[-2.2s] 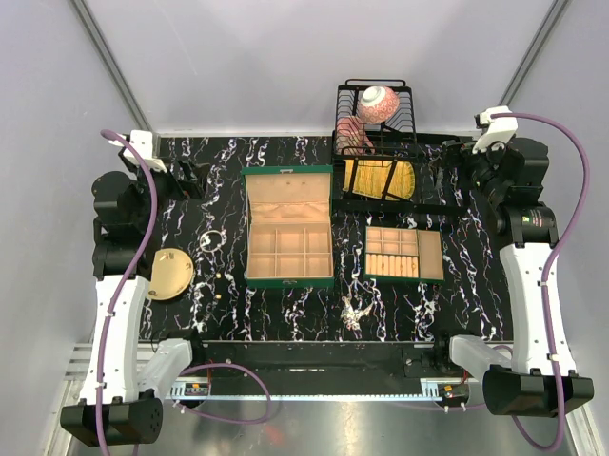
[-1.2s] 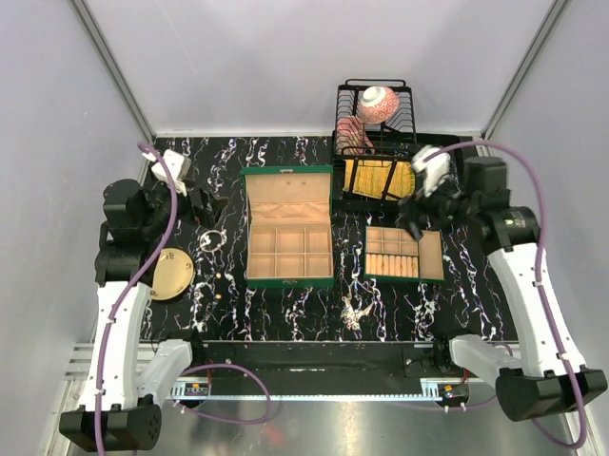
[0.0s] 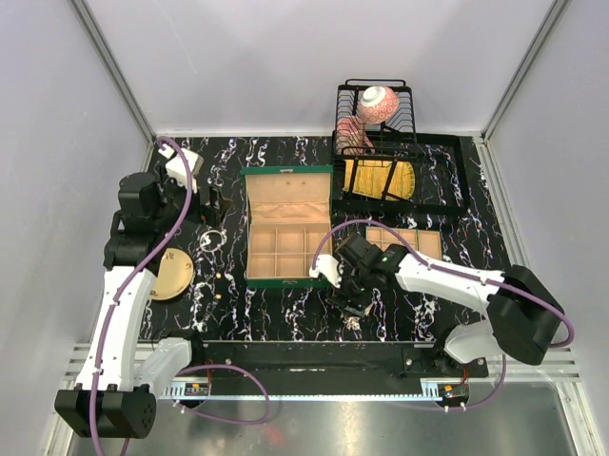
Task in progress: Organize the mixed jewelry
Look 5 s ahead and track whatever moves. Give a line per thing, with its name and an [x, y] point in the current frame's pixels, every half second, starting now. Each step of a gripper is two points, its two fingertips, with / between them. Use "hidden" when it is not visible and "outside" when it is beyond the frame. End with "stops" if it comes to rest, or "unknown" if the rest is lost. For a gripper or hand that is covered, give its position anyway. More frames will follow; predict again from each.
silver necklace: [354, 313] [354, 313] [354, 313] [354, 313] [354, 313] [354, 313] [354, 313] [354, 313] [354, 313] [354, 314] [343, 300]
robot's left gripper: [199, 186]/[231, 200] [197, 186]/[229, 200] [197, 187]/[229, 201] [197, 189]/[229, 203] [213, 195]/[241, 211] [223, 195]/[250, 213] [223, 198]/[249, 216] [221, 198]/[248, 216] [220, 198]/[247, 215] [219, 199]/[246, 217] [225, 195]/[251, 213]
robot's right gripper: [345, 314]/[348, 295] [348, 315]/[352, 297] [347, 313]/[350, 300] [348, 311]/[349, 308] [345, 300]/[345, 300] [348, 305]/[349, 298] [348, 316]/[350, 304] [345, 314]/[347, 304] [344, 309]/[344, 306] [344, 308]/[344, 308] [330, 295]/[330, 295]

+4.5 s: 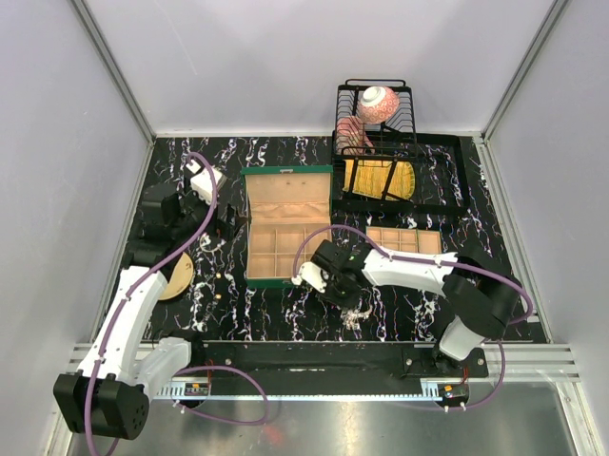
silver necklace: [354, 314] [341, 298] [325, 272] [316, 253] [311, 241] [311, 241] [311, 241] [311, 241] [311, 241] [310, 241] [305, 250]
robot's left gripper: [219, 199]/[246, 217] [226, 195]/[252, 213] [258, 203]/[276, 226] [280, 211]/[293, 240] [287, 211]/[298, 240] [293, 211]/[302, 238] [298, 215]/[305, 236] [300, 219]/[305, 234] [303, 225]/[306, 233] [306, 232]/[306, 232] [304, 232]/[304, 232]
robot's right gripper: [344, 308]/[344, 308] [329, 294]/[329, 294] [313, 259]/[313, 259] [303, 234]/[303, 234] [302, 233]/[302, 232] stops

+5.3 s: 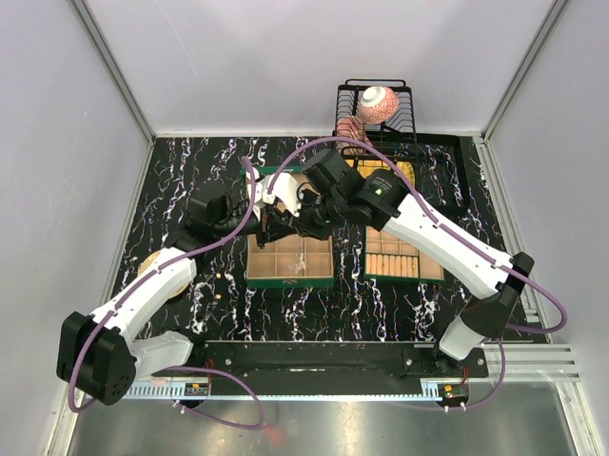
silver necklace: [301, 258] [299, 239] [292, 235] [285, 238] [289, 238] [292, 235] [291, 239] [292, 236] stops
robot's left gripper: [301, 228]/[301, 228] [296, 212]/[296, 212] [289, 205]/[289, 205] [283, 200]/[283, 200] [288, 205]/[288, 205] stops
robot's right gripper: [301, 233]/[301, 231] [316, 226]/[318, 219] [318, 209]/[320, 203] [309, 212]/[312, 206] [304, 209]/[306, 204] [299, 210]/[300, 205] [293, 219]/[294, 215] [292, 225]/[293, 221] [290, 228]/[292, 224] stops

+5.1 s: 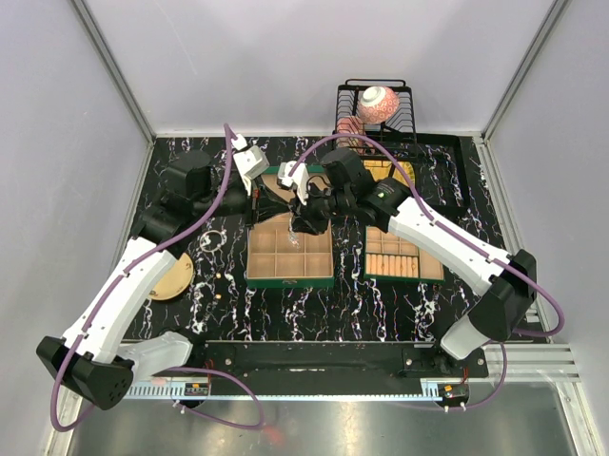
silver necklace: [293, 233] [291, 239] [290, 239] [291, 239] [291, 238] [291, 238] [292, 234] [292, 225] [296, 218] [299, 210] [299, 203]
robot's left gripper: [291, 206]/[291, 206] [291, 208]/[291, 208] [292, 209]/[292, 209] [292, 209]/[292, 209] [291, 208]/[291, 208] [288, 213]/[288, 213] [286, 214]/[286, 214] [280, 209]/[280, 209] [278, 198]/[278, 198] [281, 188]/[281, 188] [280, 179]/[280, 179]
robot's right gripper: [289, 229]/[290, 225] [289, 229]/[289, 227] [289, 229]/[289, 228] [288, 230]/[289, 229] [287, 229]/[287, 229] [287, 227]/[287, 227] [292, 221]/[292, 221] [298, 209]/[298, 209] [305, 200]/[305, 200] [307, 195]/[307, 195] [307, 185]/[307, 185]

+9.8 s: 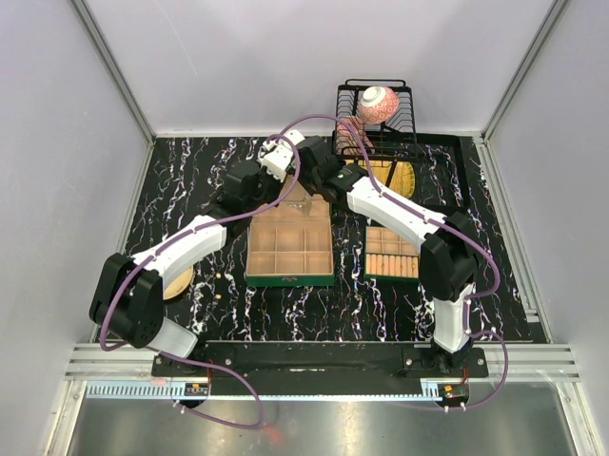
robot's left gripper: [282, 179]/[282, 179] [282, 177]/[282, 177] [280, 173]/[280, 173] [281, 174]/[281, 174] [281, 176]/[281, 176] [282, 177]/[282, 177] [275, 181]/[275, 182] [271, 182]/[279, 184] stops
robot's right gripper: [310, 177]/[310, 177] [311, 176]/[311, 176] [309, 177]/[309, 177] [310, 179]/[310, 179] [310, 180]/[310, 180] [311, 180]/[311, 180] [311, 182]/[314, 180] [314, 187]/[317, 185] [312, 192]/[319, 187] [308, 195]/[315, 189] [304, 201]/[310, 196]

